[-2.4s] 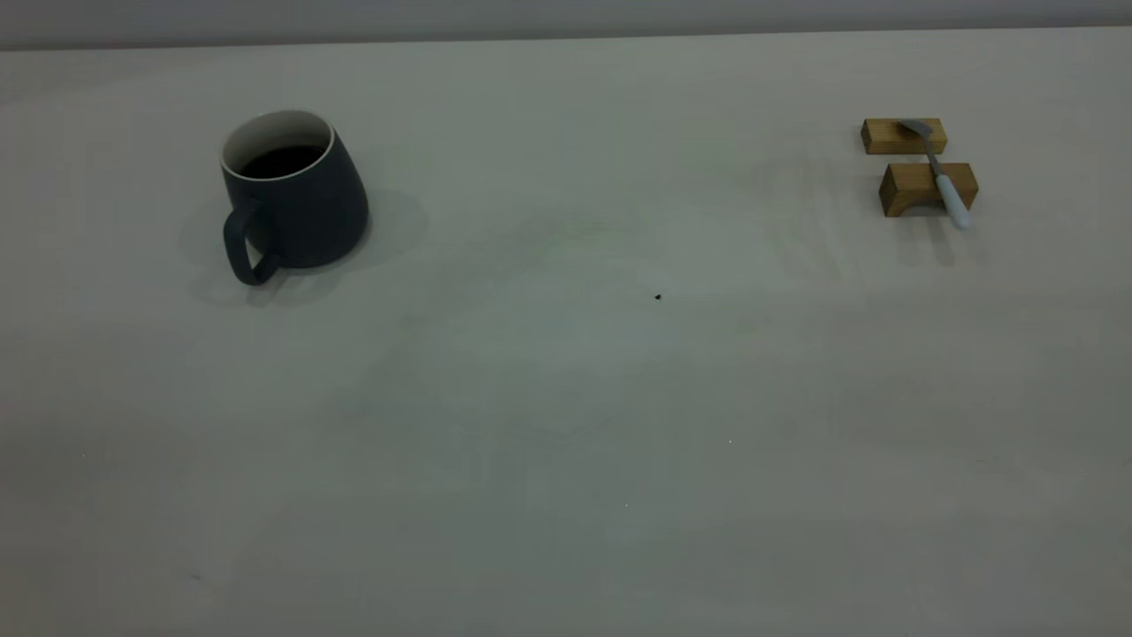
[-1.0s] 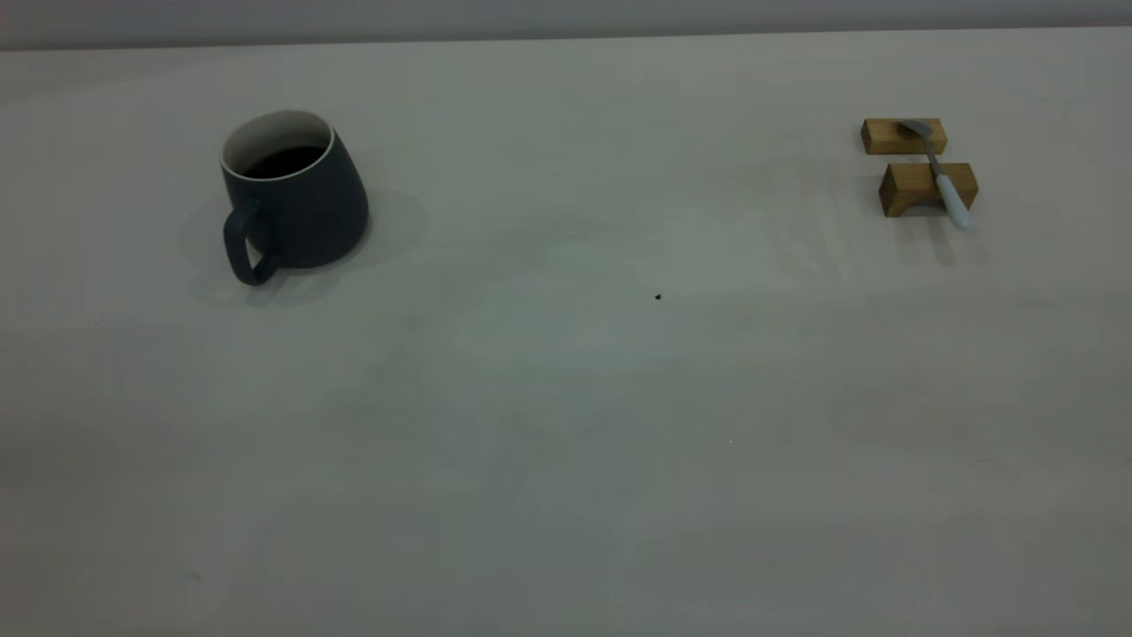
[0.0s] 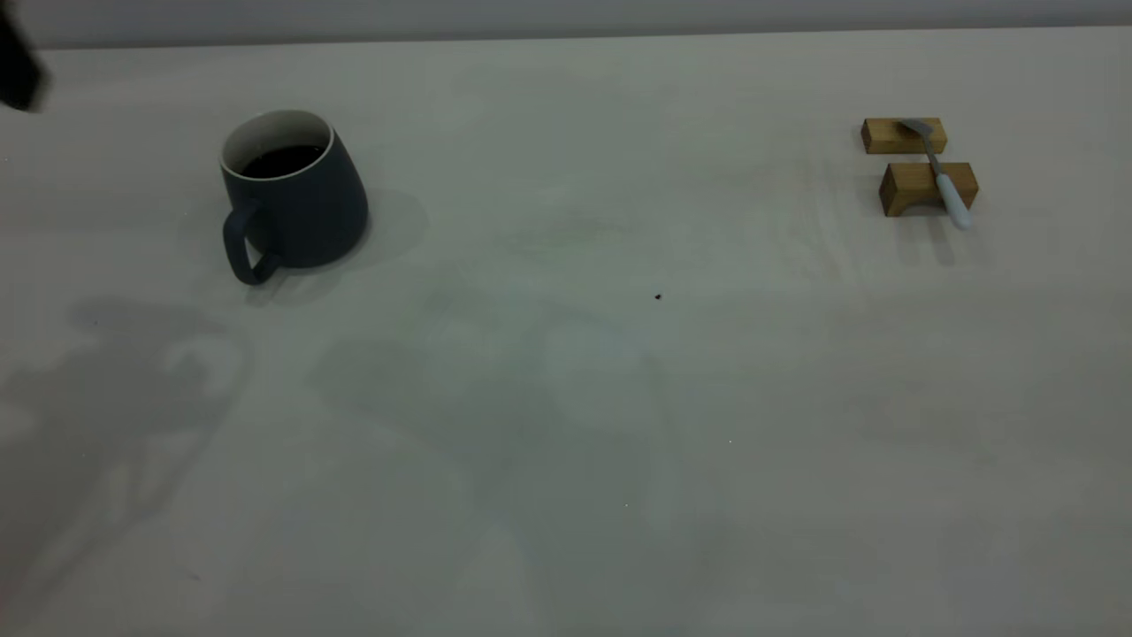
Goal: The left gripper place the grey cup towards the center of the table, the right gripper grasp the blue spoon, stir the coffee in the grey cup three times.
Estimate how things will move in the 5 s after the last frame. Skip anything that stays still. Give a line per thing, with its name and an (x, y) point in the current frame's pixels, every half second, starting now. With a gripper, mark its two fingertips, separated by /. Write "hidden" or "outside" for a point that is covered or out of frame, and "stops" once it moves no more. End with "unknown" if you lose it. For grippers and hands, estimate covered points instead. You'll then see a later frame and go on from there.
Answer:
dark grey cup of coffee: (295, 195) (295, 195) (295, 195) (297, 195) (317, 194) (431, 193) (544, 191) (577, 196) (584, 202) stops
robot's left gripper: outside/(31, 93) (130, 196)/(208, 209) (194, 225)/(265, 238) (233, 233)/(284, 244) (255, 233)/(277, 238) (370, 213)/(392, 221) (496, 218)/(516, 229) (531, 226)/(551, 238) (486, 217)/(540, 255) (288, 9)/(356, 63) outside

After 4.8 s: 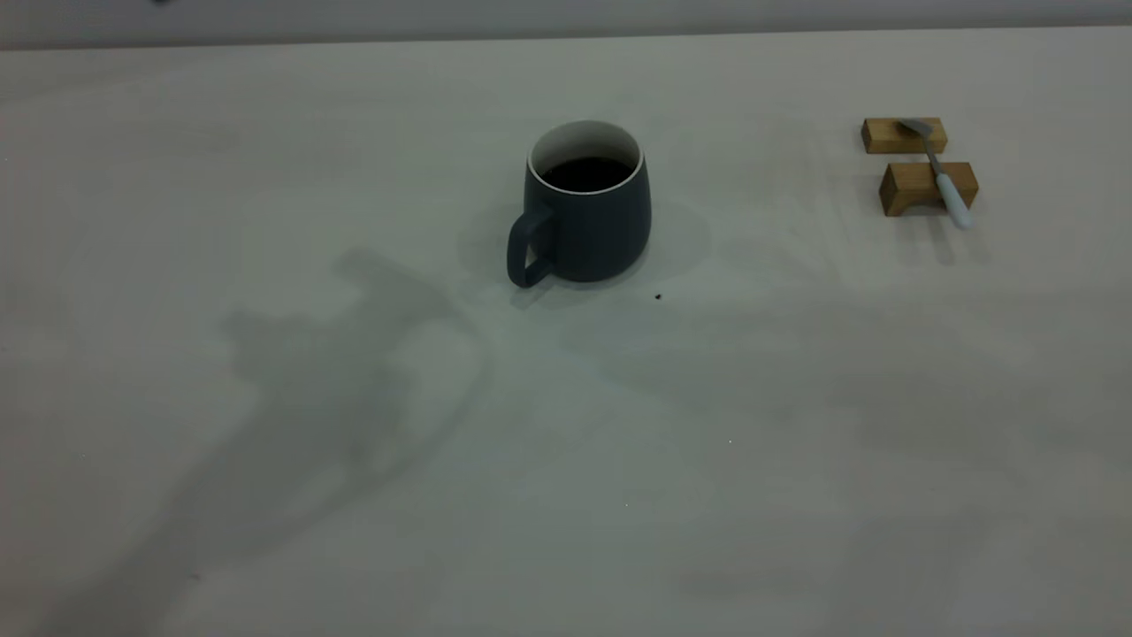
robot's right gripper: outside outside outside outside outside outside outside outside outside outside (1099, 90)/outside

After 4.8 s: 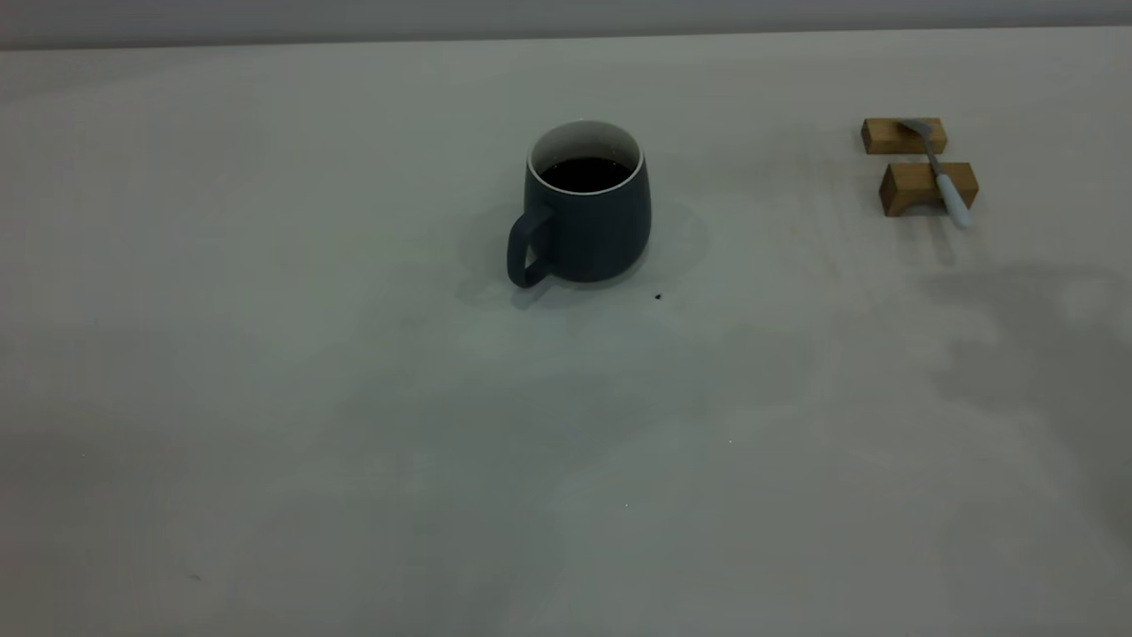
spoon with light blue handle: (939, 173) (939, 173) (939, 173) (939, 173) (940, 174) (945, 175) (861, 134) (743, 76) (625, 18) (576, 34) (559, 85)
robot's right gripper: outside (1016, 184)/(1120, 172) (953, 230)/(1039, 216) (928, 237)/(1006, 220) (928, 241)/(998, 224) (954, 235)/(984, 226) (938, 190)/(954, 189) outside/(710, 1) outside outside (504, 20)/(508, 34)

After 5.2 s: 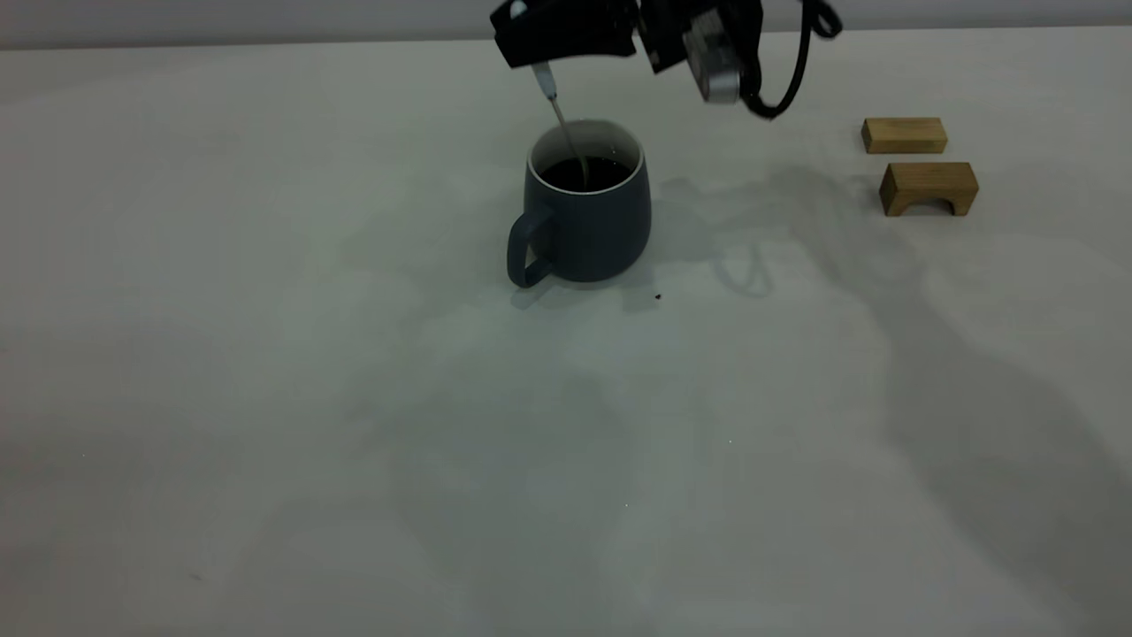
spoon with light blue handle: (554, 101) (561, 131) (583, 142) (582, 143) (587, 140) (582, 143) (588, 141) (600, 150) (597, 152) (575, 157) (550, 163)
robot's right gripper: (510, 39)/(513, 53) (511, 75)/(513, 91) (556, 86)/(558, 100) (520, 73)/(521, 86) (572, 79)/(575, 94) (528, 85)/(529, 97) (549, 81)/(552, 97) (564, 95)/(566, 108) (559, 94)/(561, 107) (559, 90)/(565, 121) (587, 75)/(621, 134)

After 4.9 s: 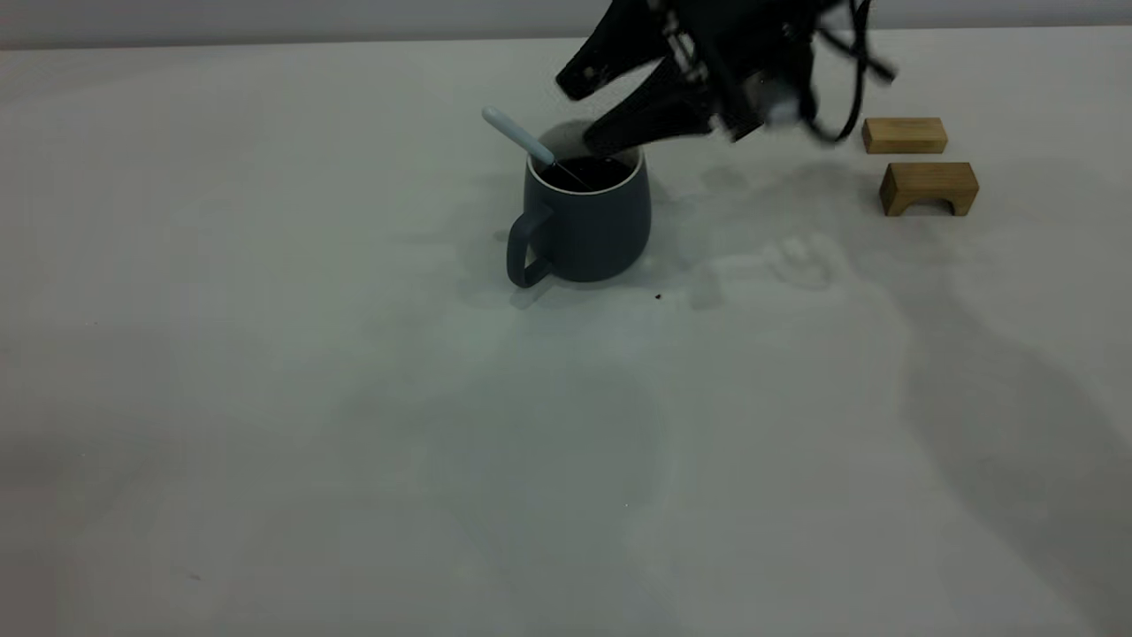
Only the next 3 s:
robot's right gripper: (571, 88)/(595, 145) outside outside outside outside outside outside

